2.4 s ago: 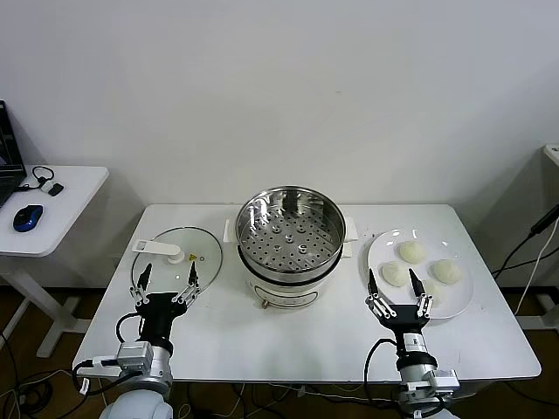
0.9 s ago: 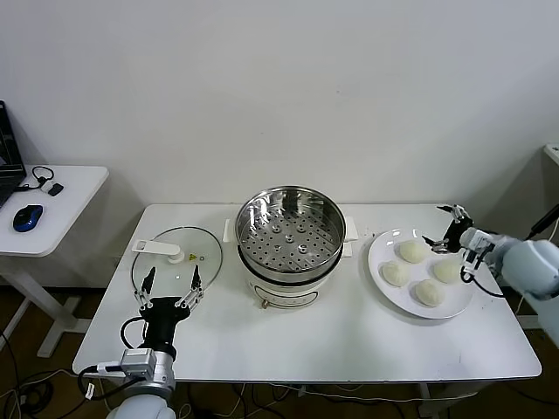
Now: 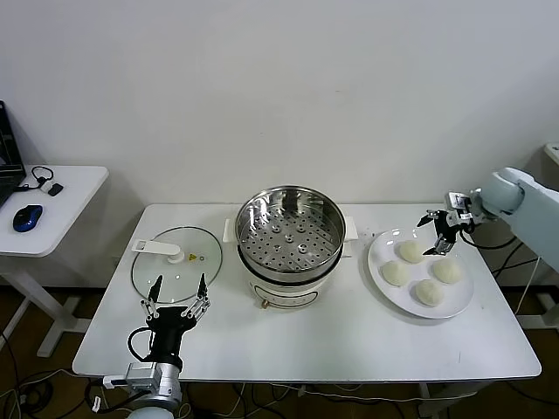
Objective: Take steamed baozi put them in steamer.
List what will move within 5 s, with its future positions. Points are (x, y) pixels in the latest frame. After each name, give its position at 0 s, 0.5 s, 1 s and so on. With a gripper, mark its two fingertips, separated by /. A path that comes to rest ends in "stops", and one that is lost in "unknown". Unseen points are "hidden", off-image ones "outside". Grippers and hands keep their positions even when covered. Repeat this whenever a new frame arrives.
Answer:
white baozi: (411, 251) (411, 251) (411, 251) (411, 251) (411, 249) (410, 235) (389, 209) (339, 191) (304, 196) (288, 204) (284, 208)
robot's right gripper: (415, 230)/(421, 257) (416, 228)/(424, 253) (413, 238)/(421, 263) (409, 240)/(416, 265) (409, 244)/(414, 266) (409, 237)/(414, 254) (370, 190)/(382, 208) (315, 184)/(334, 198) (285, 193)/(305, 202) (273, 201)/(293, 211) (272, 204)/(292, 214)

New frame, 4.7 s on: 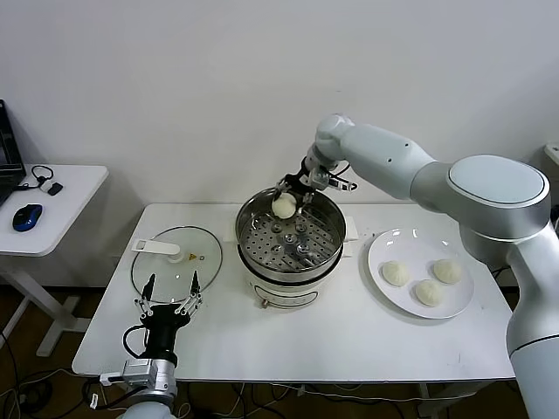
robot's right gripper: (272, 203)/(292, 212) (271, 206)/(293, 216) (270, 203)/(296, 217) (276, 209)/(305, 225) (309, 211)/(338, 235) (362, 220)/(382, 250) (389, 235)/(399, 266) (396, 242)/(403, 271) (401, 257)/(406, 285) (395, 260)/(399, 287) (392, 262)/(395, 286)

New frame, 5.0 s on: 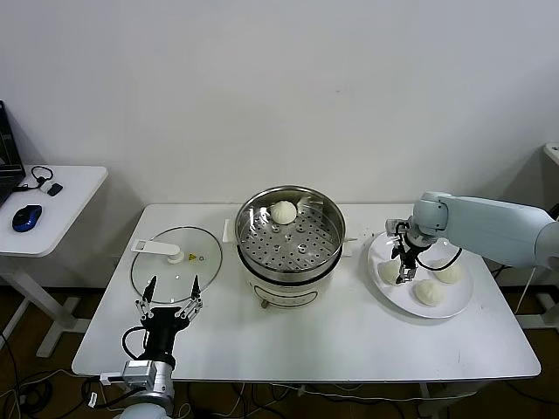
white baozi: (393, 272) (395, 273) (387, 248) (354, 219) (302, 210) (269, 219) (260, 231) (256, 237) stops
robot's left gripper: (154, 274)/(195, 272) (153, 272)/(194, 271) (153, 268)/(194, 267) (151, 263)/(194, 263) (151, 263)/(194, 262) (150, 262)/(193, 262) (152, 261)/(194, 261) (152, 260)/(195, 260) (152, 260)/(195, 260) (153, 265)/(196, 266) (155, 276)/(199, 275)
robot's right gripper: (392, 262)/(395, 286) (392, 263)/(396, 284) (381, 236)/(387, 258) (345, 206)/(352, 230) (292, 201)/(297, 226) (265, 212)/(268, 235) (257, 223)/(260, 244) (256, 218)/(259, 246) (280, 211)/(286, 239) (340, 214)/(350, 244) (394, 240)/(405, 271)

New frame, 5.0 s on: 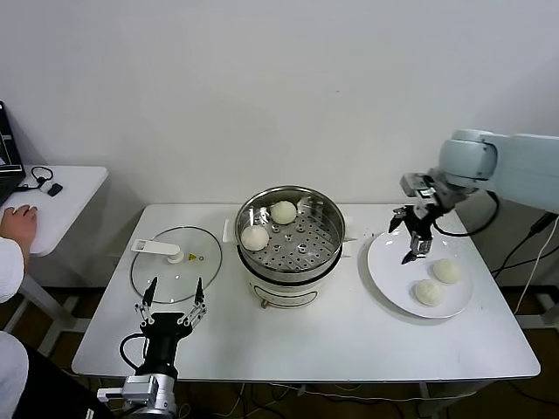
white baozi: (429, 292) (429, 292) (429, 292) (429, 292) (429, 292) (429, 292) (427, 287) (412, 266) (391, 248) (346, 237) (311, 235)
robot's left gripper: (155, 275)/(198, 275) (154, 281)/(198, 280) (155, 285)/(198, 284) (153, 287)/(197, 286) (154, 286)/(197, 285) (154, 286)/(197, 285) (153, 285)/(196, 285) (151, 284)/(195, 283) stops
robot's right gripper: (391, 238)/(402, 269) (413, 257)/(425, 287) (420, 273)/(432, 302) (423, 278)/(435, 307) (426, 282)/(437, 311) (425, 282)/(434, 308) (426, 283)/(434, 305) (419, 269)/(428, 290) (381, 230)/(396, 251) (325, 216)/(346, 233) (294, 230)/(319, 243)

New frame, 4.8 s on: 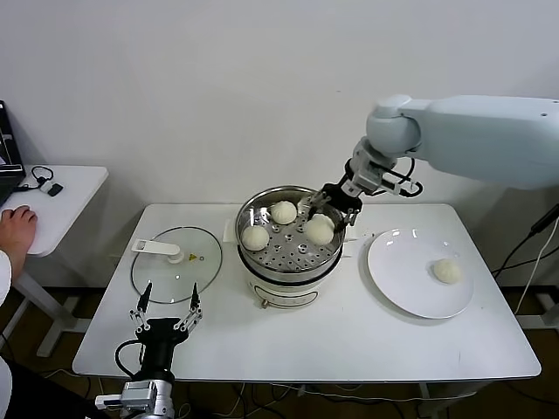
white baozi: (319, 230) (298, 243) (288, 252) (290, 256) stops
robot's left gripper: (149, 280)/(193, 279) (146, 283)/(191, 281) (144, 281)/(188, 279) (144, 280)/(188, 278) (144, 277)/(189, 276) (149, 275)/(193, 274) (147, 280)/(191, 279) (147, 286)/(190, 285) (148, 290)/(191, 289) stops
robot's right gripper: (304, 224)/(329, 239) (279, 238)/(304, 249) (273, 249)/(299, 258) (273, 247)/(306, 257) (295, 219)/(326, 234) (357, 199)/(378, 224) (406, 219)/(422, 245) (429, 240)/(444, 266) (441, 254)/(455, 280) (440, 259)/(453, 285) (442, 262)/(450, 277)

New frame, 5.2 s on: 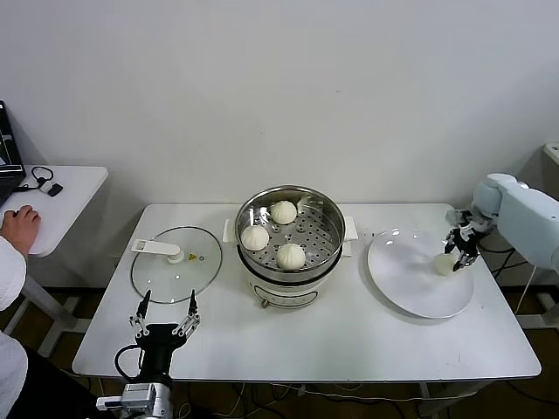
white baozi: (447, 264) (420, 231) (368, 221) (331, 220) (320, 226) (318, 230) stops
robot's left gripper: (149, 288)/(191, 287) (150, 280)/(193, 280) (149, 271)/(193, 271) (145, 270)/(190, 270) (142, 269)/(187, 268) (142, 268)/(186, 268) (140, 268)/(185, 268) (143, 267)/(188, 268) (140, 268)/(186, 269) (138, 273)/(184, 274) (140, 274)/(186, 274)
robot's right gripper: (443, 258)/(451, 274) (416, 227)/(424, 243) (362, 212)/(371, 230) (328, 213)/(335, 231) (316, 220)/(321, 237) (314, 219)/(321, 244) (319, 207)/(325, 236) (333, 188)/(323, 219) (358, 169)/(332, 196) (404, 166)/(367, 181) (430, 255)/(392, 259)

